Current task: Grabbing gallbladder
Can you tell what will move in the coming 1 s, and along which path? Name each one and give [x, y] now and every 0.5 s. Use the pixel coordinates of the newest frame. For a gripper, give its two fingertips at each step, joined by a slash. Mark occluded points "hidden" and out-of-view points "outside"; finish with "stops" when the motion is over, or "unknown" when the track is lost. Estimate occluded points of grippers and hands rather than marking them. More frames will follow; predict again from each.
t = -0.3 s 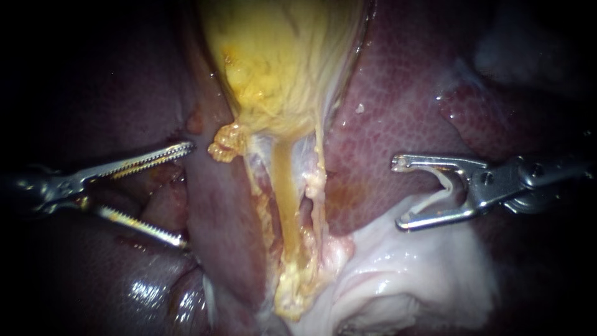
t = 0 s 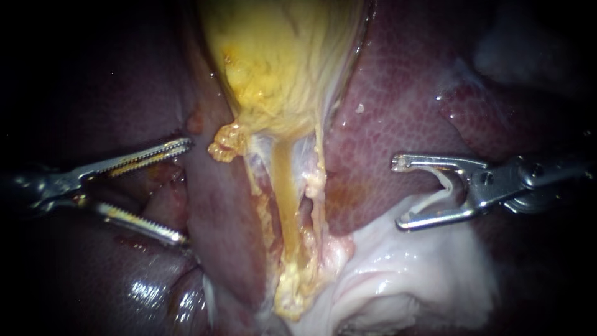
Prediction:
left gripper: [190, 143]/[186, 241] [217, 124]/[222, 203] [241, 126]/[246, 137]

